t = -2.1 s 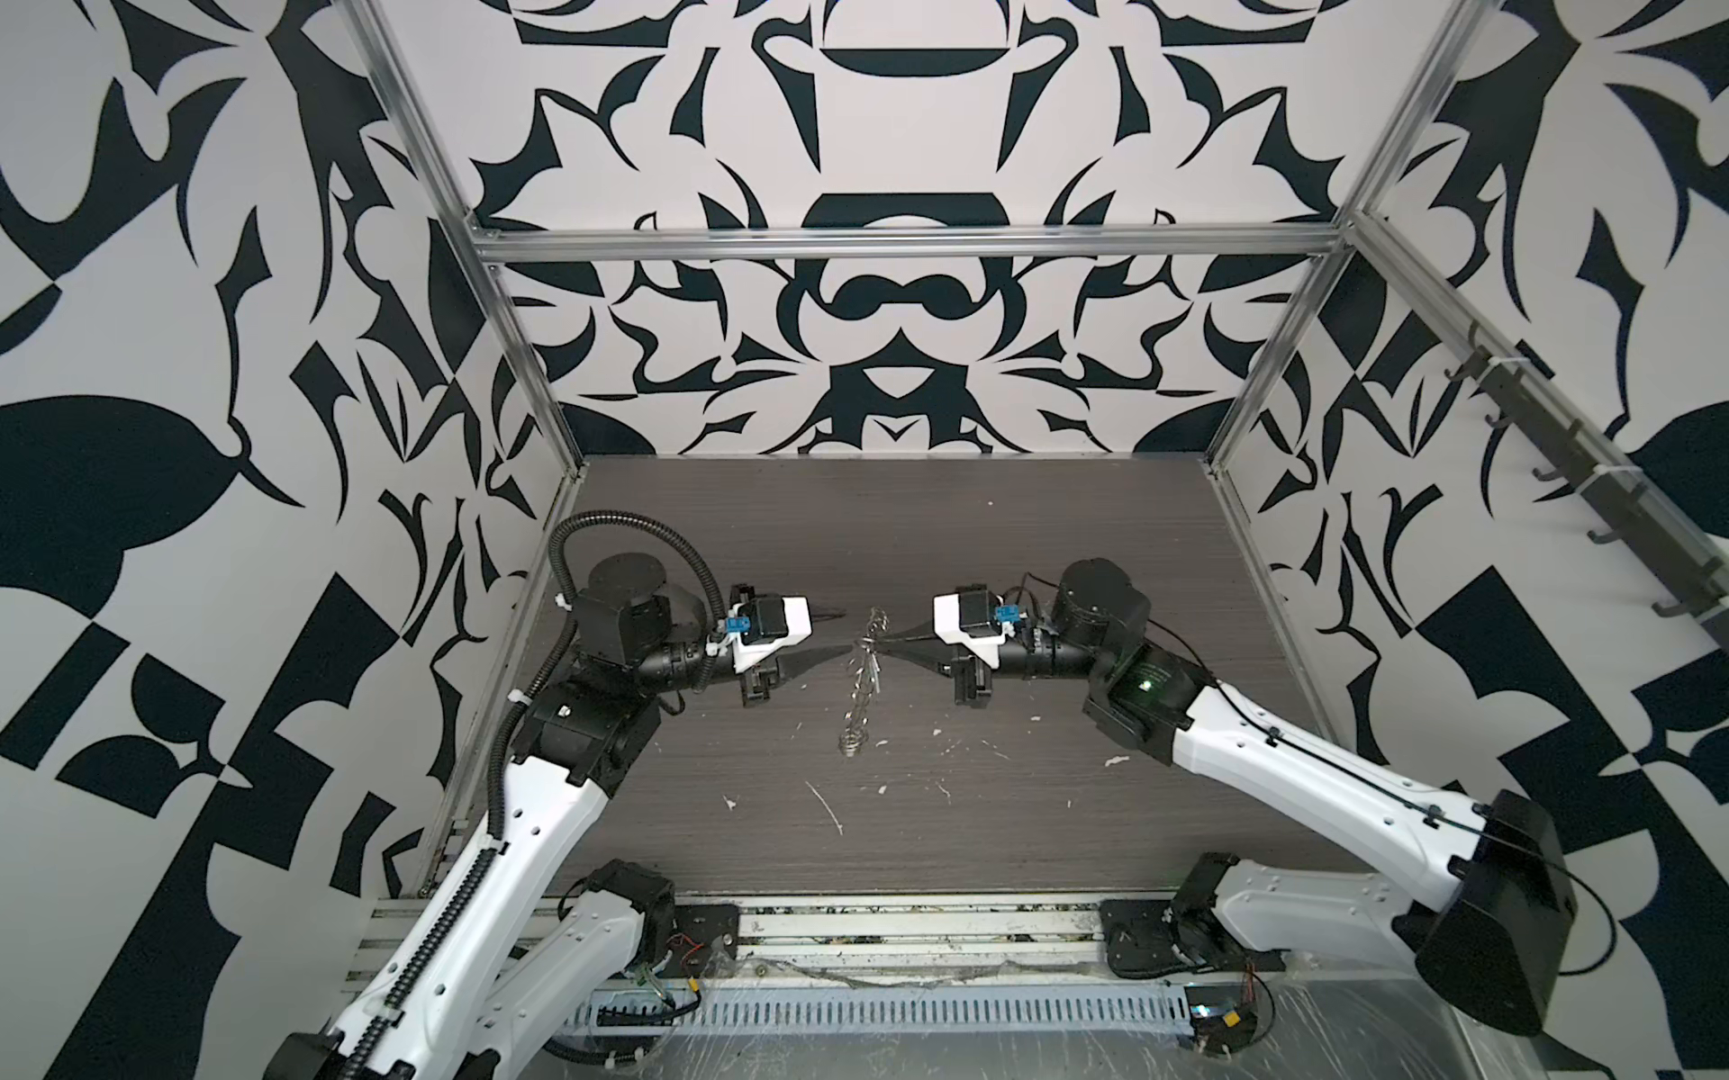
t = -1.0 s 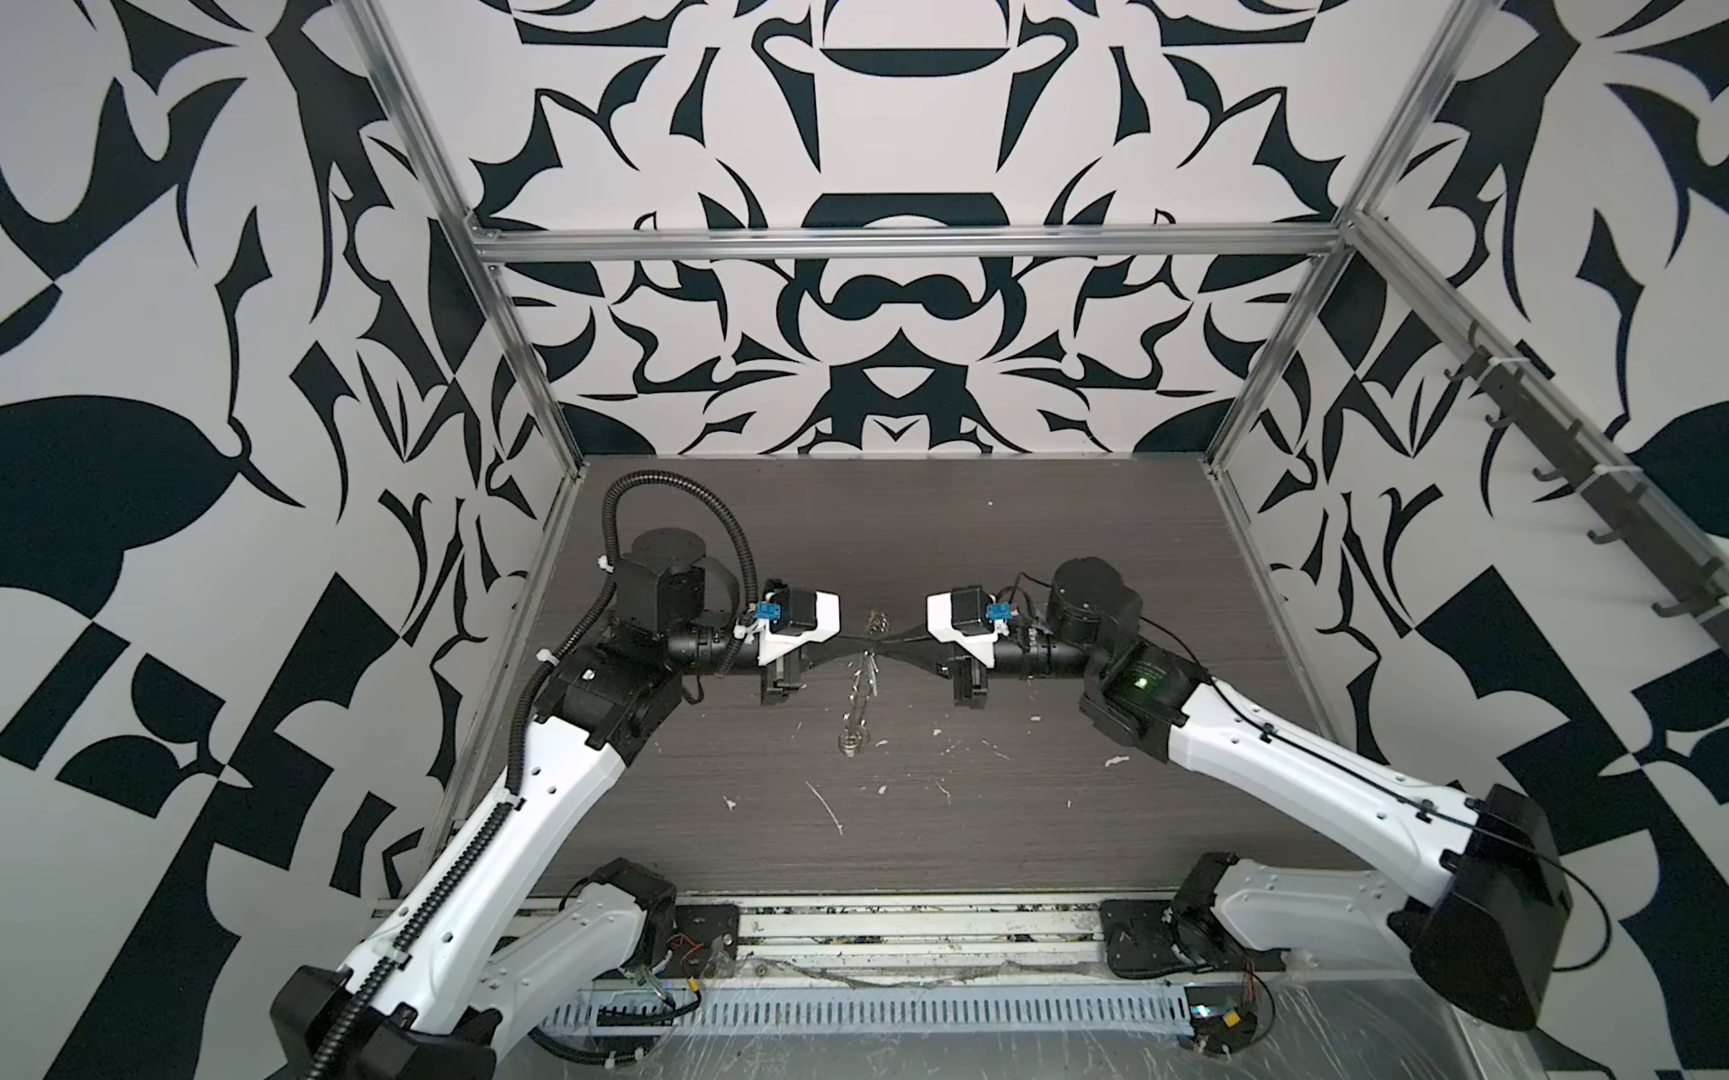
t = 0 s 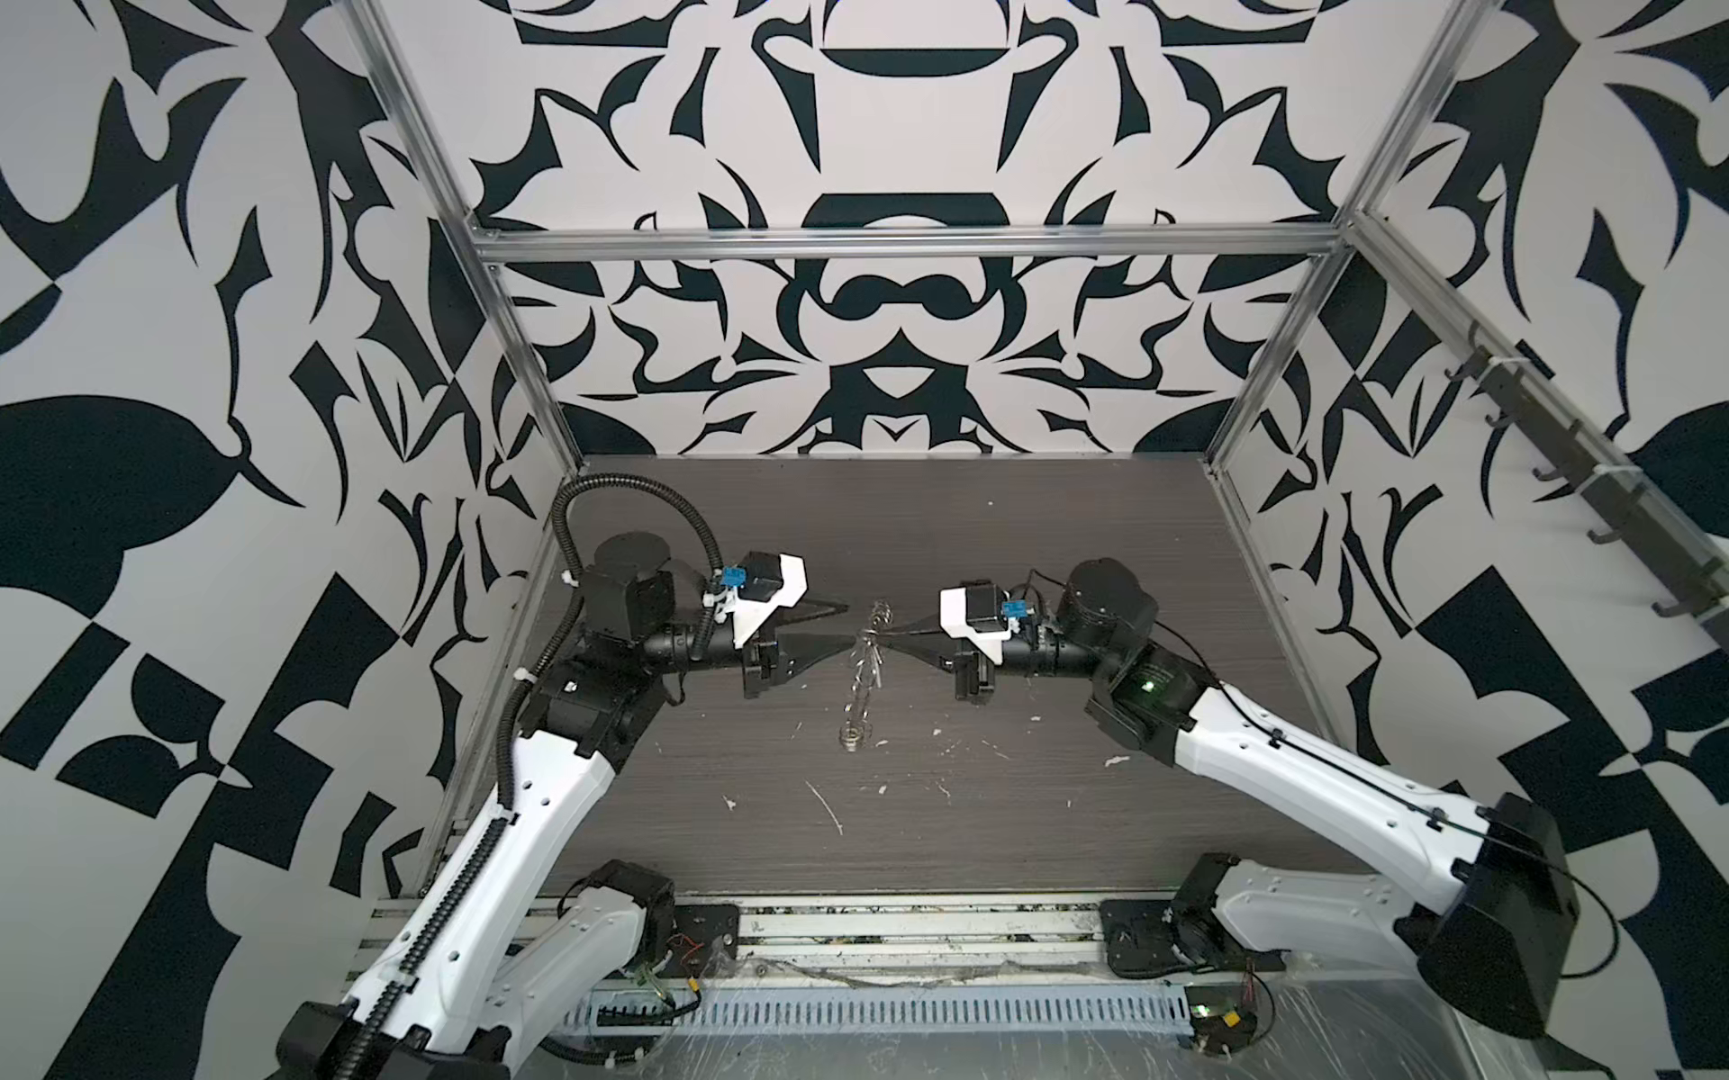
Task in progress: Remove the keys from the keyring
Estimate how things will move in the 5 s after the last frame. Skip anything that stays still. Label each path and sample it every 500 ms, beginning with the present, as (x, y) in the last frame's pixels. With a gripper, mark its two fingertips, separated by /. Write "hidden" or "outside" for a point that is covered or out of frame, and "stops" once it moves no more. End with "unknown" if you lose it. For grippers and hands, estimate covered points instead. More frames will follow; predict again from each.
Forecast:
robot's left gripper: (850, 610)/(856, 642) (856, 618)/(859, 637) (858, 622)/(859, 635) (858, 622)/(860, 636) (858, 621)/(860, 636) (858, 624)/(860, 637) (857, 635)/(857, 635) stops
robot's right gripper: (878, 638)/(878, 638) (877, 637)/(877, 637) (874, 639)/(874, 638) (874, 639)/(874, 639) (871, 642)/(871, 642) (871, 640)/(871, 640) (870, 639)/(870, 636) (896, 649)/(900, 618) (909, 659)/(916, 630) (884, 675)/(895, 636) (863, 673)/(876, 634)

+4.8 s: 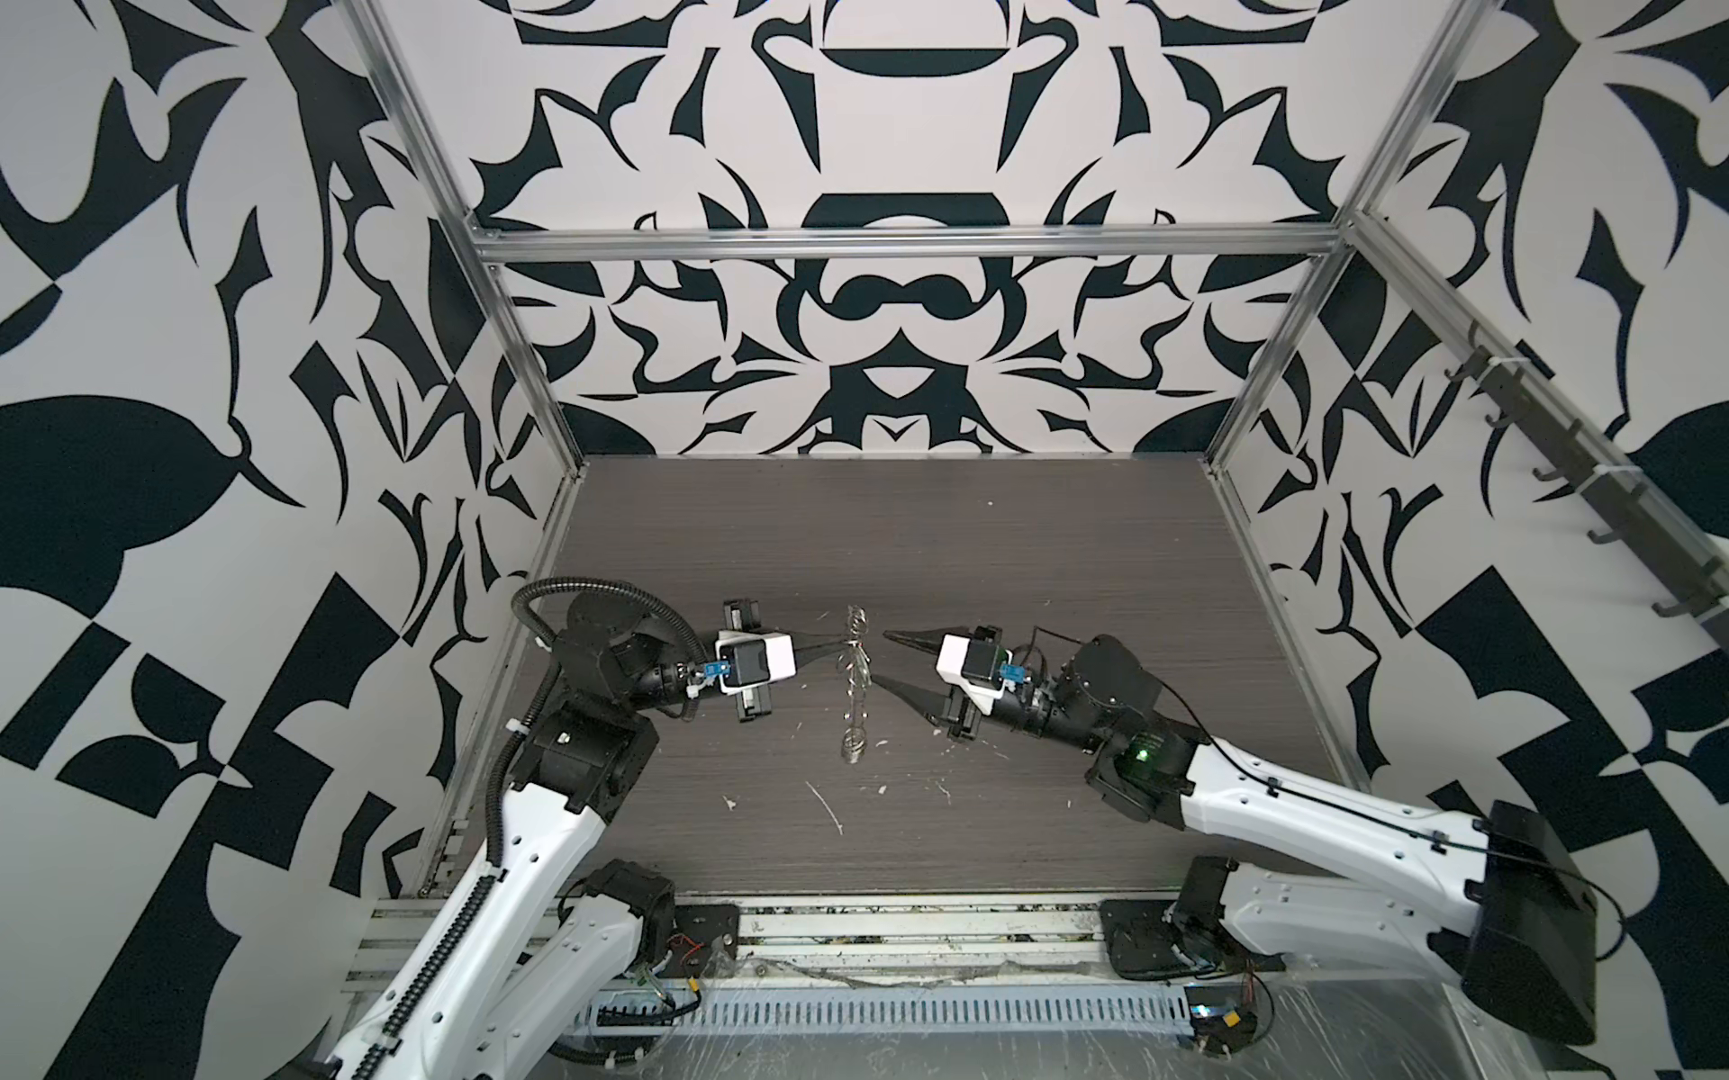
robot's right gripper: (872, 674)/(885, 635) (860, 658)/(876, 621) (895, 699)/(906, 653) (913, 662)/(916, 640) (897, 649)/(897, 630) (888, 646)/(886, 628) (887, 646)/(884, 627) (885, 653)/(882, 632) stops

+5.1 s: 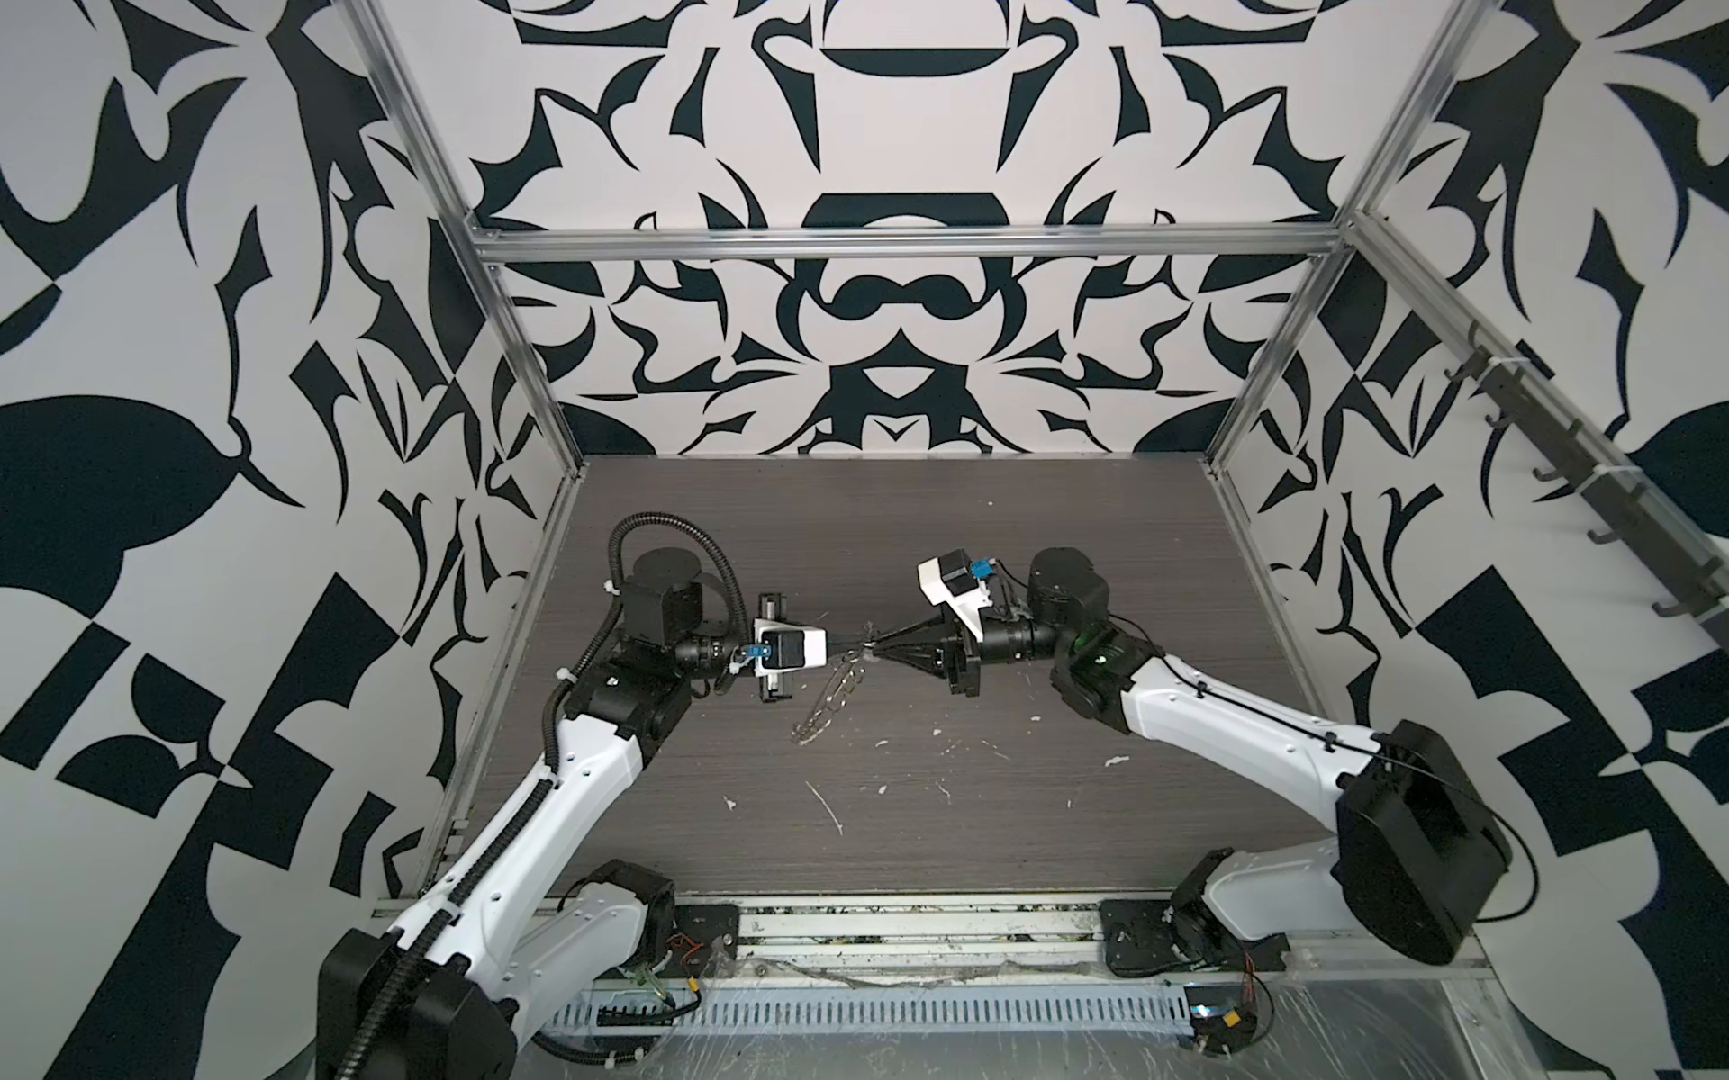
large metal keyring with keys: (840, 686) (856, 678) (860, 676) (857, 677) (865, 643) (870, 661) (856, 680) (864, 659) (873, 659) (859, 683) (862, 675)

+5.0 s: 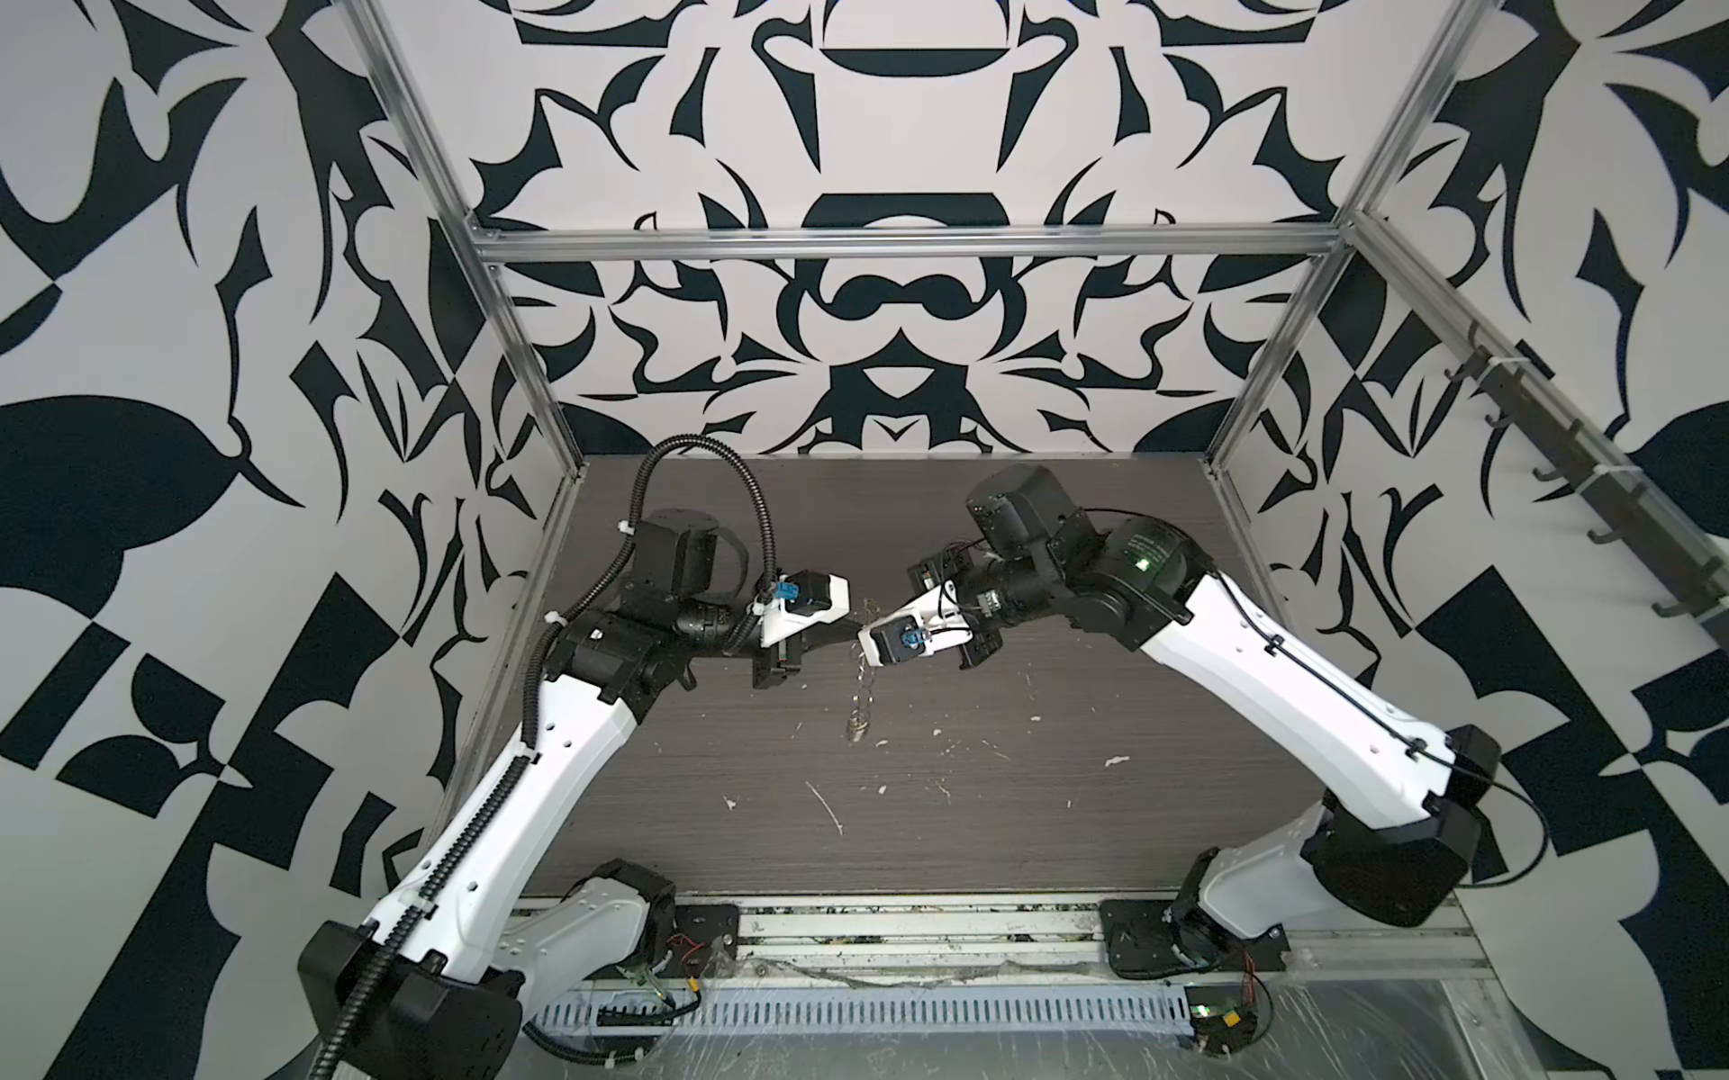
large metal keyring with keys: (862, 675) (870, 656) (863, 631) (873, 620) (883, 583) (883, 538) (915, 494) (952, 467) (967, 449) stops
robot's left gripper: (860, 629)/(860, 629) (860, 623)/(860, 623) (862, 597)/(862, 597) (866, 570)/(866, 570) (870, 543)/(870, 543) (876, 501)/(876, 501) (914, 439)/(914, 439) (951, 403)/(951, 403) (965, 393)/(965, 393) stops
robot's right gripper: (882, 631)/(882, 631) (875, 631)/(875, 631) (883, 625)/(875, 608) (905, 628)/(898, 592) (932, 585)/(950, 550) (958, 507)/(1009, 488) (1048, 418)/(1070, 452) (1063, 389)/(1047, 437) (1057, 378)/(1021, 427) (1033, 361)/(995, 412) (1017, 342)/(976, 395)

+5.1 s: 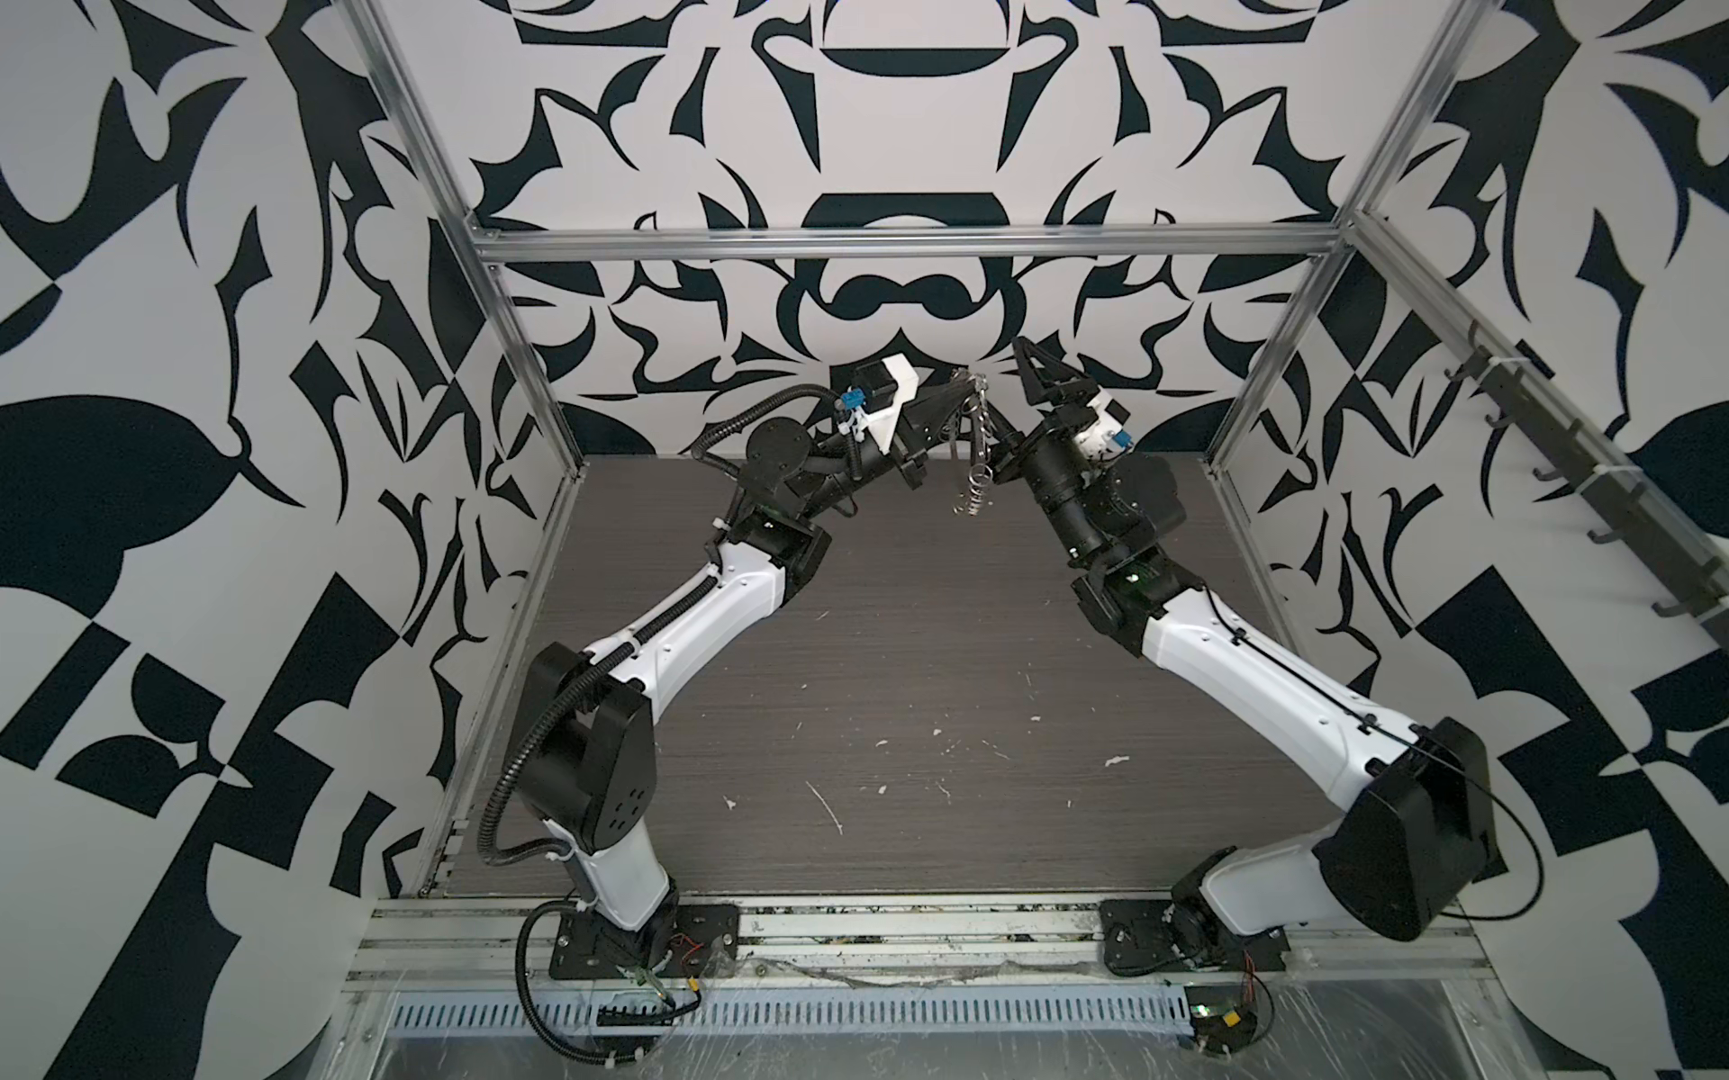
large metal keyring with keys: (973, 440) (973, 437) (981, 432) (979, 433) (978, 434) (973, 436) (963, 455) (945, 487) (930, 540) (921, 563) (921, 567)
robot's left gripper: (971, 385)/(971, 385) (972, 385)/(972, 385) (972, 381)/(972, 381) (974, 374)/(974, 374) (976, 376)/(976, 376) (972, 366)/(972, 366) (962, 387)/(962, 387) (933, 437)/(933, 437) (918, 500)/(918, 500) (912, 520)/(912, 520) (912, 522)/(912, 522)
robot's right gripper: (1018, 341)/(976, 393) (1031, 329)/(988, 380) (1053, 305)/(1006, 356) (1055, 289)/(1008, 342) (1037, 290)/(997, 347) (1016, 275)/(981, 334) (1043, 270)/(1061, 295) (987, 420)/(1027, 382) (967, 488)/(980, 449) (959, 511)/(962, 484) (936, 540)/(937, 517)

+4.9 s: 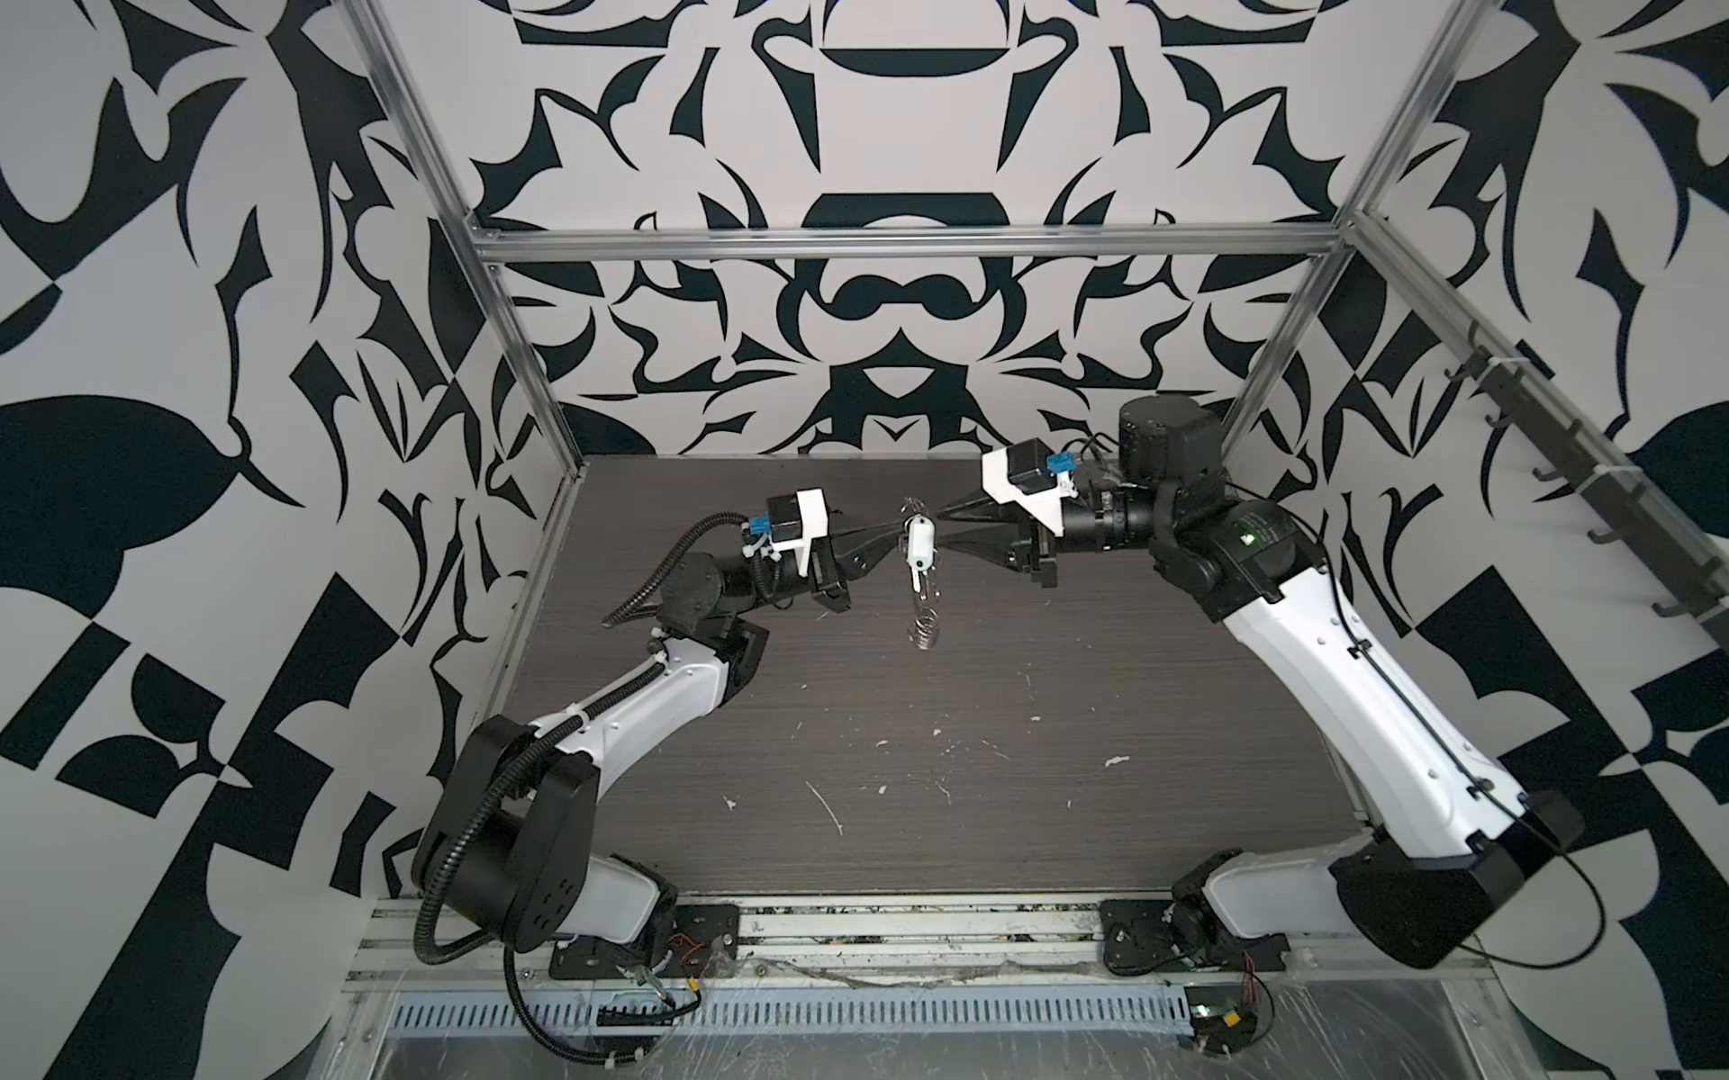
large metal keyring with keys: (921, 567) (919, 567) (918, 564) (918, 567) (916, 567) (916, 567) (913, 576) (913, 571) (908, 584) (905, 597) (913, 605)
robot's left gripper: (912, 521)/(912, 521) (912, 522)/(912, 522) (912, 522)/(912, 522) (912, 524)/(912, 524) (912, 525)/(912, 525) (912, 522)/(913, 526) (863, 506)/(875, 535) (860, 509)/(874, 534) (883, 538)/(890, 560) (897, 549)/(900, 563) (901, 561)/(901, 561)
robot's right gripper: (938, 538)/(938, 514) (940, 535)/(941, 512) (930, 526)/(930, 509) (922, 522)/(922, 518) (919, 523)/(919, 518) (918, 522)/(918, 521) (917, 524)/(917, 524) (915, 531)/(915, 531) (922, 544)/(922, 543) (914, 559)/(914, 559) (916, 560)/(916, 560)

